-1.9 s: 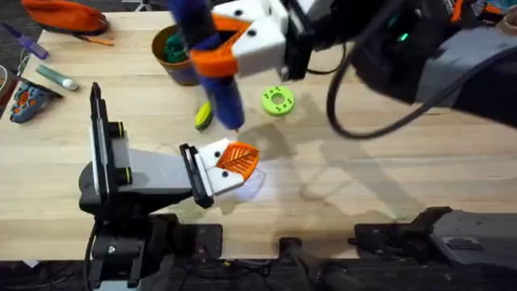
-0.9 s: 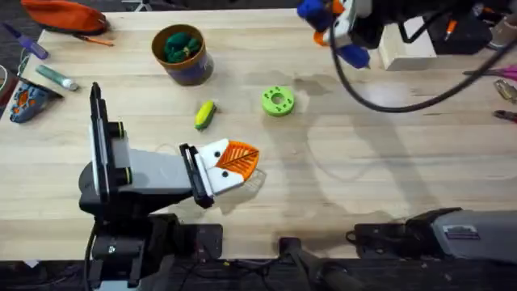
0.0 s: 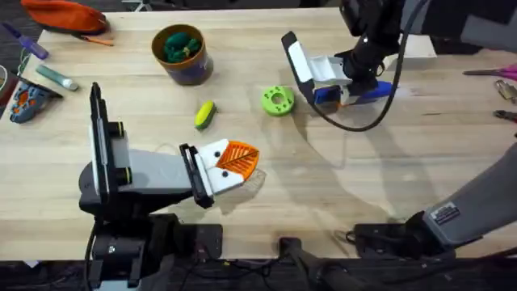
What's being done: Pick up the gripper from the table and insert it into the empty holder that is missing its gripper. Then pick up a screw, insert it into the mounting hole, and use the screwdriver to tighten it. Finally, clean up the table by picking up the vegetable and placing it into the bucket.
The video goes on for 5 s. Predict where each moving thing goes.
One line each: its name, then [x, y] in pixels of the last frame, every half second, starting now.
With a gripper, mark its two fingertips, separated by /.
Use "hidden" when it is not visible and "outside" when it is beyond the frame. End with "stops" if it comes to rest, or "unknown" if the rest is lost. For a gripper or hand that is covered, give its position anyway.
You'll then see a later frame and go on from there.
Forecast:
right gripper: [339, 106]/[336, 88] [335, 108]/[332, 90] [334, 114]/[326, 89] [323, 73]/[317, 55] [311, 33]/[308, 21] [304, 8]/[302, 0] outside outside outside outside outside

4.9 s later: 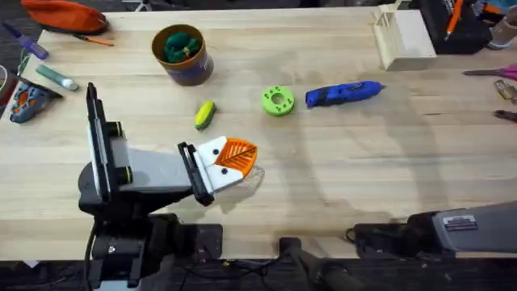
yellow and green toy corn: [205, 115] [205, 115] [205, 115] [205, 115] [205, 115] [205, 115] [205, 115] [205, 115] [203, 107] [189, 69] [176, 30]
left gripper: [256, 145]/[258, 148] [246, 126]/[269, 170] [238, 119]/[264, 156] [205, 111]/[247, 140] [165, 93]/[218, 110] [159, 83]/[208, 101] [168, 94]/[213, 110] [177, 106]/[217, 120] [183, 108]/[218, 120] [177, 74]/[203, 83] [170, 40]/[188, 45]

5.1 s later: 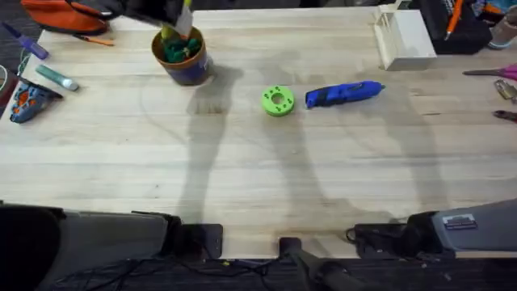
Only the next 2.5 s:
yellow and green toy corn: [174, 23] [168, 18] [183, 39] [194, 45] stops
left gripper: [169, 33]/[185, 38] [161, 22]/[176, 26] [175, 42]/[191, 48] [162, 36]/[206, 45] [152, 25]/[201, 36] [140, 12]/[187, 25]

